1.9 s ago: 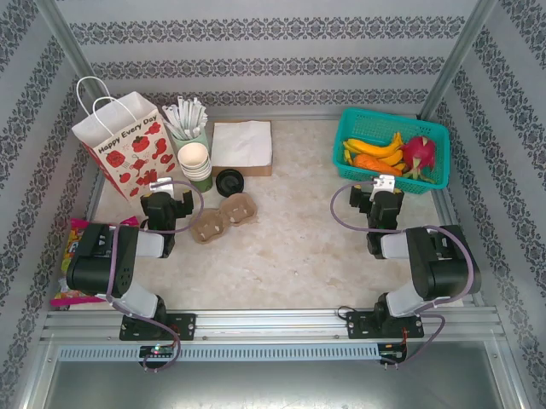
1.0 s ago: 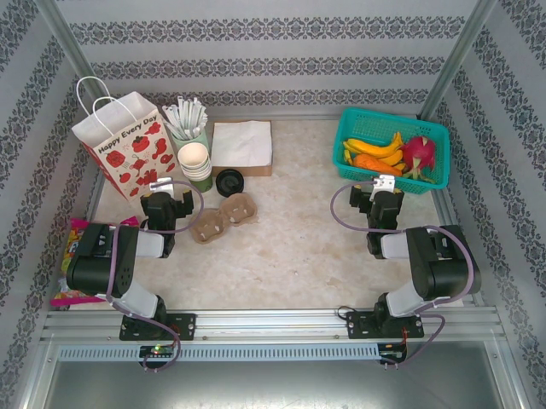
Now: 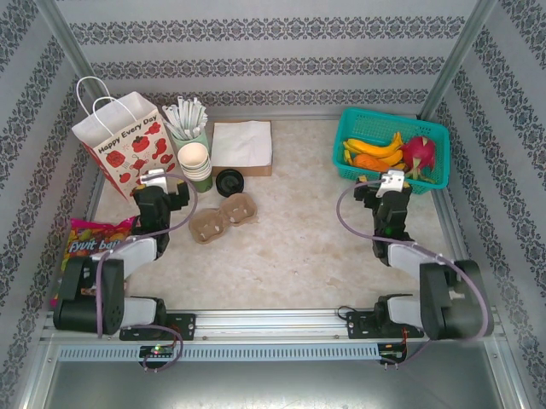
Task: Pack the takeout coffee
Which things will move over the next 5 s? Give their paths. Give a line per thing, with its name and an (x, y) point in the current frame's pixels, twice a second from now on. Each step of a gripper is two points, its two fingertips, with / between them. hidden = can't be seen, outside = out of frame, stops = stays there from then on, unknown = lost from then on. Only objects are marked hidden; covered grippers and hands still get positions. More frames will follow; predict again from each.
green paper cup: (195, 162) (195, 162) (195, 162) (195, 162) (196, 162) (196, 162) (197, 162) (198, 158) (193, 150) (215, 158) (254, 188)
robot's left gripper: (148, 186)/(179, 182) (138, 199)/(165, 182) (152, 194)/(179, 175) (164, 174)/(185, 163) (176, 161)/(185, 158) (180, 160)/(183, 159) (181, 159)/(181, 159) (183, 156)/(183, 156) (177, 145)/(177, 145) (181, 142)/(182, 142) (245, 180)/(245, 180)
robot's right gripper: (365, 177)/(396, 182) (346, 179)/(371, 191) (305, 183)/(332, 191) (289, 178)/(316, 184) (288, 178)/(315, 184) (289, 177)/(316, 184) (291, 178)/(318, 184) (293, 177)/(321, 184) (296, 175)/(325, 181) (288, 191)/(315, 178) (295, 202)/(322, 189)

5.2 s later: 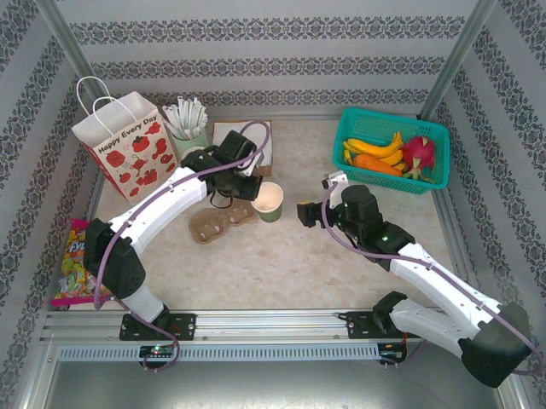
green paper cup: (268, 202) (271, 215) (272, 224) stops
black plastic lid: hidden hidden hidden hidden hidden (229, 181) (228, 182) (227, 182) (227, 182) (230, 172) (244, 159)
robot's left gripper: (255, 192)/(255, 192) (261, 212)/(261, 212) (260, 214)/(263, 215) (261, 205)/(274, 210) (245, 183)/(264, 184) (240, 178)/(256, 179) (233, 180)/(243, 180) (236, 179)/(239, 179) (239, 179)/(239, 179) (245, 172)/(245, 172) (264, 153)/(264, 153)
robot's right gripper: (301, 203)/(330, 193) (310, 204)/(340, 198) (310, 205)/(339, 199) (310, 205)/(339, 201) (317, 193)/(347, 195) (308, 200)/(337, 199) (307, 200)/(336, 198) (307, 199)/(336, 198) (307, 199)/(336, 198) (307, 197)/(336, 197) (302, 188)/(325, 191)

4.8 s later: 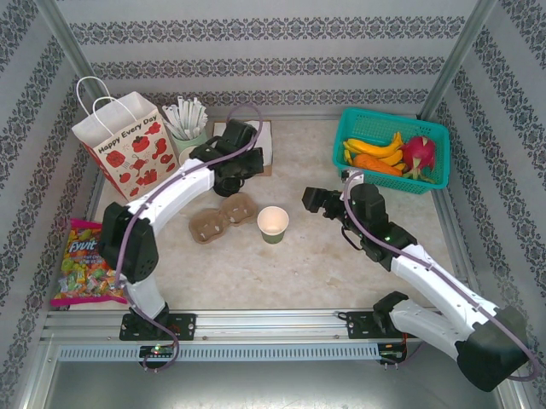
black plastic lid: (234, 164) (258, 152) (263, 154) (267, 157) (274, 161) (275, 160) (276, 158) (276, 158) (290, 157) (285, 157) (275, 156)
robot's left gripper: (257, 164)/(257, 164) (270, 148)/(270, 148) (270, 135)/(270, 135) (272, 159)/(272, 159) (275, 178)/(275, 179) (277, 178)/(277, 178) (278, 176)/(278, 177) (278, 175)/(278, 178) (268, 160)/(274, 198) (244, 143)/(265, 168) (212, 126)/(237, 125)
robot's right gripper: (307, 190)/(332, 193) (284, 180)/(303, 180) (306, 154)/(325, 154) (299, 141)/(315, 155) (285, 158)/(302, 161) (282, 165)/(294, 166) (281, 162)/(289, 163) (282, 160)/(286, 160) (298, 154)/(302, 152) (294, 153)/(297, 148) (278, 152)/(279, 149)

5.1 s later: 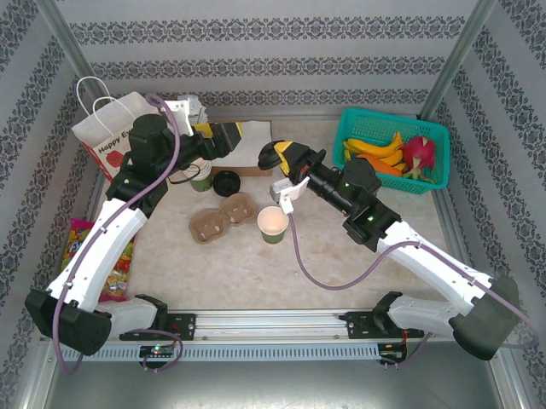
black plastic lid: (273, 155) (263, 160) (260, 171) (257, 177) (253, 180) (250, 182) (247, 181) (246, 172) (259, 187) (274, 206) (273, 212)
robot's left gripper: (216, 126)/(240, 126) (236, 140)/(252, 144) (240, 152)/(247, 162) (243, 161)/(247, 170) (246, 166)/(247, 174) (243, 172)/(244, 175) (241, 171)/(241, 172) (233, 162)/(234, 162) (243, 177)/(243, 177) (265, 207)/(266, 207) (259, 213)/(260, 213)
robot's right gripper: (276, 151)/(277, 148) (263, 160)/(263, 159) (261, 172)/(262, 171) (258, 177)/(259, 176) (253, 180)/(253, 179) (251, 181)/(252, 181) (251, 181)/(252, 172) (272, 179)/(292, 148) (290, 178)/(325, 170) (315, 195)/(345, 204) (310, 202)/(337, 213)

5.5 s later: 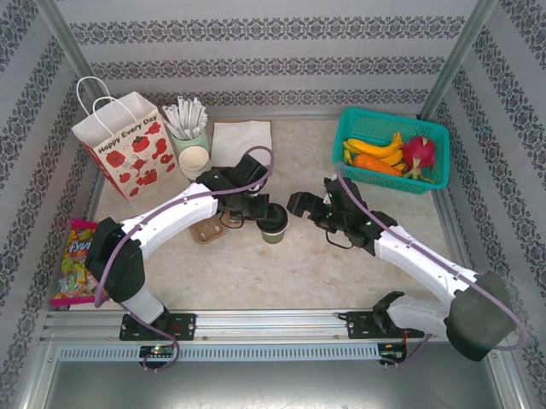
robot's right gripper: (291, 204)/(313, 215) (274, 210)/(295, 220) (270, 209)/(291, 219) (277, 205)/(296, 216) (293, 214)/(302, 221) (290, 217)/(297, 222) (290, 217)/(296, 221) (291, 217)/(297, 221) (294, 207)/(308, 218) (290, 205)/(303, 218) (287, 209)/(299, 220)

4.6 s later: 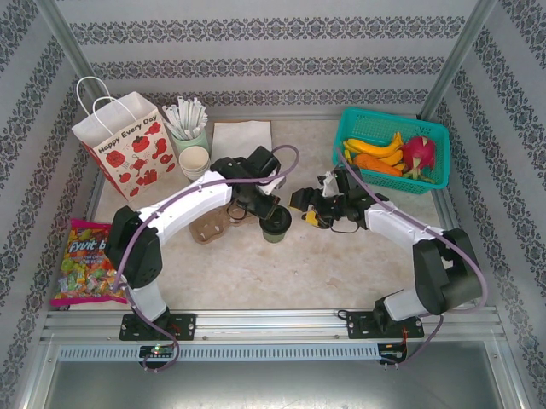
robot's right gripper: (289, 205)/(302, 218) (287, 210)/(299, 221) (288, 216)/(299, 225) (291, 209)/(307, 222) (293, 221)/(312, 233) (288, 230)/(306, 236) (283, 228)/(301, 234) (283, 227)/(302, 231) (289, 232)/(308, 234) (286, 232)/(305, 235) (284, 229)/(302, 230)

